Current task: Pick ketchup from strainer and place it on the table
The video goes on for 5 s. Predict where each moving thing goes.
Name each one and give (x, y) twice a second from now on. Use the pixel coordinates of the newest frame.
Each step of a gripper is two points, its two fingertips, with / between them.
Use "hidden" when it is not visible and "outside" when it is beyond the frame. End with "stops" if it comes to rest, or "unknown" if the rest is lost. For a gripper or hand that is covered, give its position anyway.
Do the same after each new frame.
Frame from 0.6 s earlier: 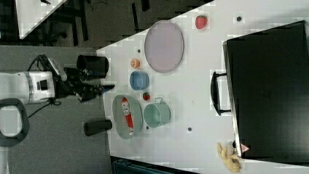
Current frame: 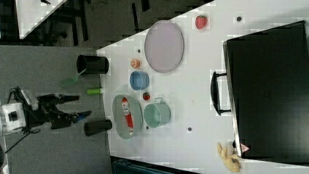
red ketchup bottle: (127, 114) (127, 114) (127, 114) (127, 114) (127, 114) (127, 114) (126, 114) (110, 111) (107, 105) (134, 99) (161, 92)
black robot gripper: (79, 98)/(91, 112) (88, 109)/(98, 118) (96, 121)/(105, 124) (108, 121)/(116, 123) (122, 119)/(128, 119) (128, 117)/(133, 118) (129, 117)/(133, 118) (113, 114)/(118, 114) (110, 110)/(115, 111) (134, 102)/(140, 106) (158, 95)/(165, 102)

